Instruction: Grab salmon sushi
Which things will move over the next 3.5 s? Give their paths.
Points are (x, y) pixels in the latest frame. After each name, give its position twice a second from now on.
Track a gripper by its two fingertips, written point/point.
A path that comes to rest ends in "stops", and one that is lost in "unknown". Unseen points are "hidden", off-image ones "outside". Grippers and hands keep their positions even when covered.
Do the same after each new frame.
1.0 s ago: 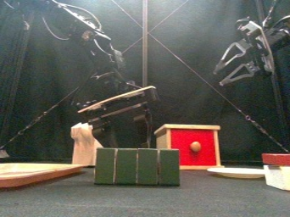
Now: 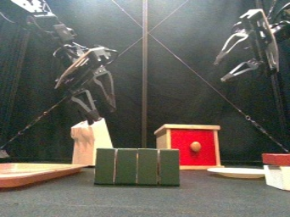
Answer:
left gripper: (97, 120)/(113, 111) (94, 101)/(101, 88) (88, 96)/(92, 77) (85, 97)/(87, 79) (82, 98)/(82, 80) (79, 100)/(77, 81) stops
right gripper: (215, 64)/(222, 81) (226, 47)/(232, 72) (269, 104)/(275, 121) outside outside outside outside outside

